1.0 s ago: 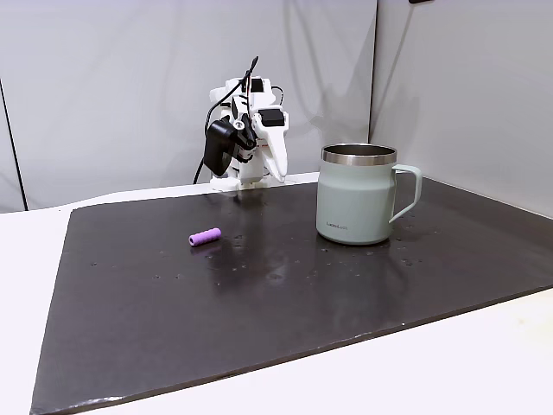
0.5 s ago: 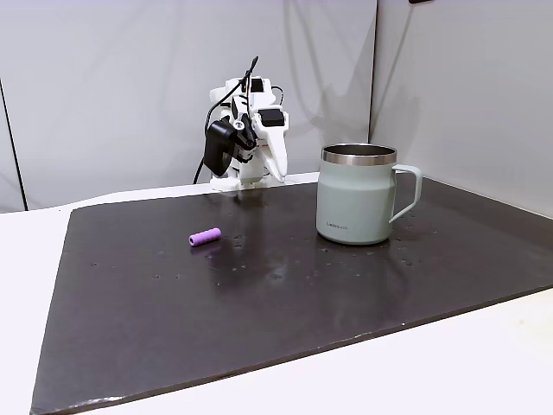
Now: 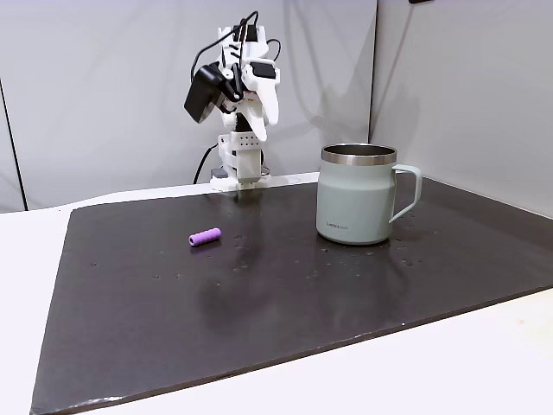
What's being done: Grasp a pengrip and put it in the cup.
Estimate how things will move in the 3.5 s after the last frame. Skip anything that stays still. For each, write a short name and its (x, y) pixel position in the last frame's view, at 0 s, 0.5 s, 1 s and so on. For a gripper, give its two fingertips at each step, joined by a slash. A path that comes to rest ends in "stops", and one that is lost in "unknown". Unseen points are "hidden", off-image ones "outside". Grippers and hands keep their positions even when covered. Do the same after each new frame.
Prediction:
purple pen grip: (205, 237) (205, 237) (205, 237) (205, 237) (205, 237) (194, 223) (208, 181) (271, 112)
white robot gripper: (274, 124)/(264, 140) (239, 108)/(219, 132) (218, 169)/(200, 173) (217, 200)/(202, 197) (216, 231)/(204, 221) (207, 229)/(199, 219) (225, 186)/(219, 180) (289, 114)/(283, 112)

